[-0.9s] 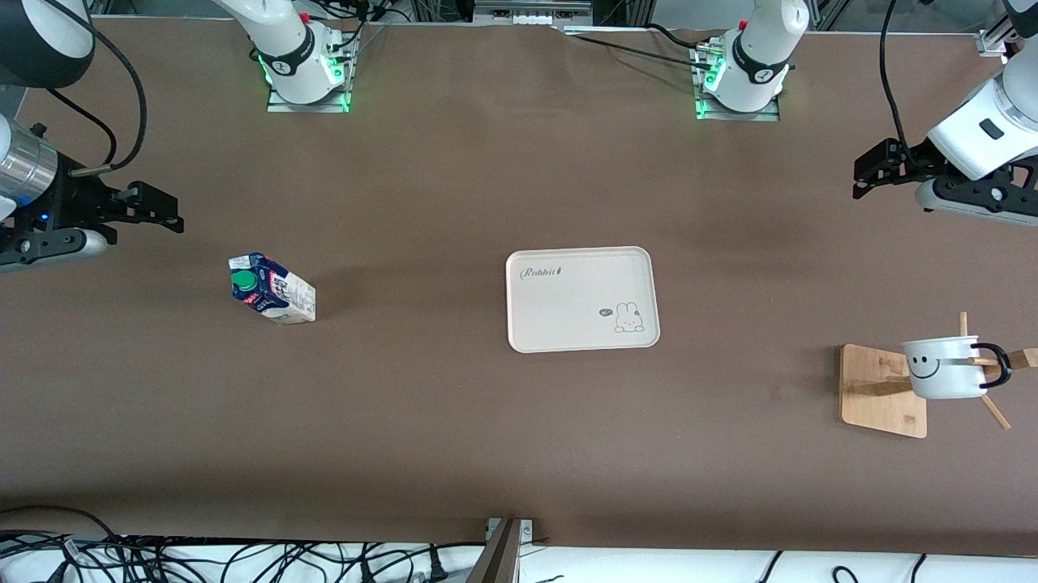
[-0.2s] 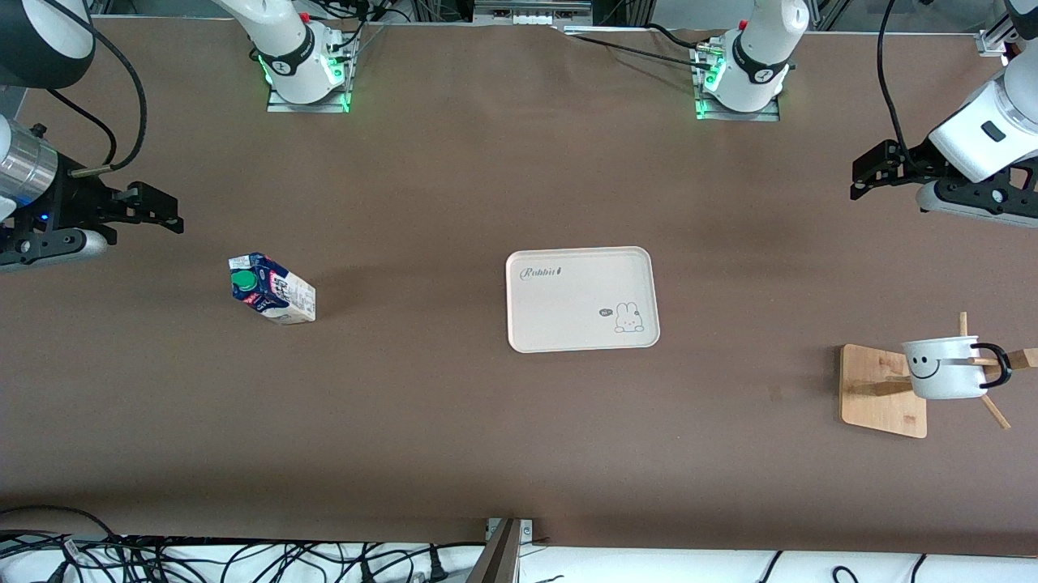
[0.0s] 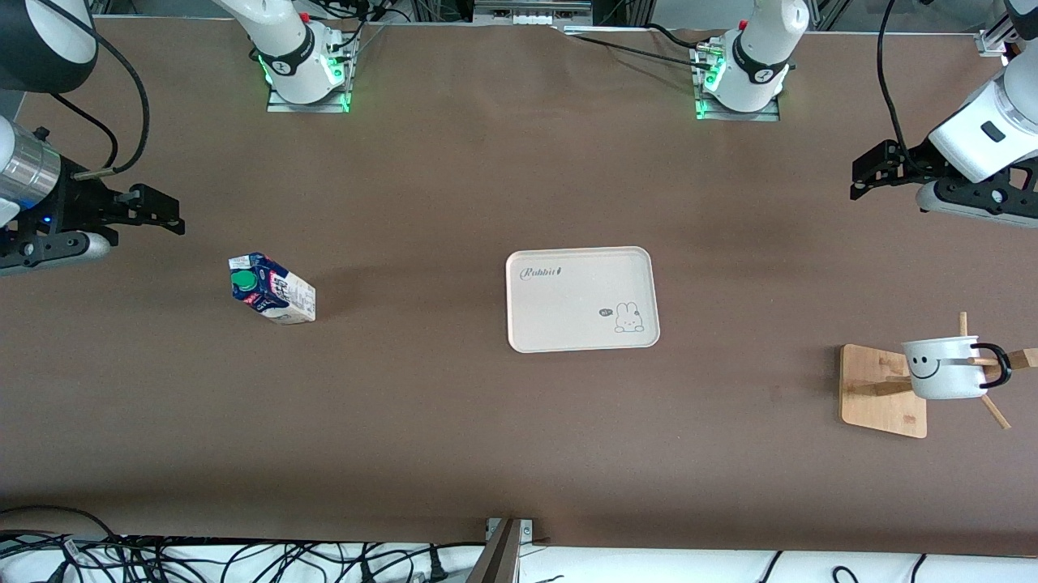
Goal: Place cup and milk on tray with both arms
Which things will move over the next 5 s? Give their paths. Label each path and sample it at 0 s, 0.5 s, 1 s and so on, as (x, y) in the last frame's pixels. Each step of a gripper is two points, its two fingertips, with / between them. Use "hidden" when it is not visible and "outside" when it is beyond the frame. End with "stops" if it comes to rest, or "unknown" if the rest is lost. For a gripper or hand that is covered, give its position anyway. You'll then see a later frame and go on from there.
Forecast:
blue and white milk carton: (272, 288) (272, 288) (272, 288) (272, 288) (272, 288) (273, 288) (278, 288) (313, 288) (412, 287) (489, 274) (519, 266)
white smiley mug: (950, 368) (950, 368) (950, 368) (950, 368) (950, 368) (954, 375) (960, 386) (940, 380) (879, 367) (802, 328) (757, 280)
robot's left gripper: (854, 195)/(918, 207) (842, 209)/(904, 223) (857, 275)/(919, 273) (878, 320)/(935, 309) (898, 340)/(932, 319) (910, 372)/(931, 355) (916, 382)/(924, 376) (900, 373)/(904, 371) (842, 351)/(846, 350) (764, 307)/(769, 307) (730, 247)/(736, 246)
robot's right gripper: (119, 239)/(180, 229) (144, 258)/(202, 249) (185, 288)/(237, 282) (208, 288)/(258, 284) (218, 279)/(263, 276) (227, 275)/(258, 273) (238, 275)/(263, 273) (264, 271)/(290, 269) (390, 269)/(417, 270) (475, 247)/(502, 248) (501, 243)/(528, 243)

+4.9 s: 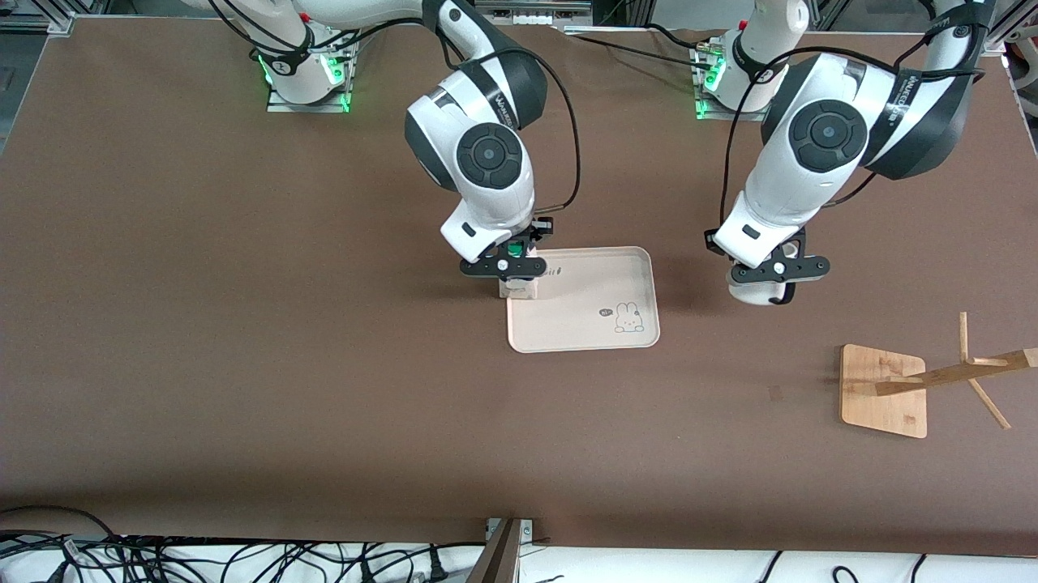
white smiley mug: (757, 280) hidden (691, 233) (670, 249) (651, 260) (637, 266) (622, 272) (628, 277) stops
robot's left gripper: (732, 254)/(737, 254) (731, 231)/(736, 230) (687, 226)/(693, 226) (653, 239)/(658, 239) (603, 255)/(608, 255) (600, 254)/(605, 254) (600, 263)/(605, 263) (589, 269)/(621, 268) (589, 270)/(632, 269) (651, 287)/(705, 287) (747, 255)/(814, 254)
robot's right gripper: (498, 242)/(524, 242) (513, 246)/(538, 246) (504, 248)/(544, 248) (467, 253)/(520, 256) (299, 286)/(357, 295) (195, 265)/(254, 271) (184, 257)/(242, 260) (161, 244)/(219, 245) (123, 222)/(181, 222) stops

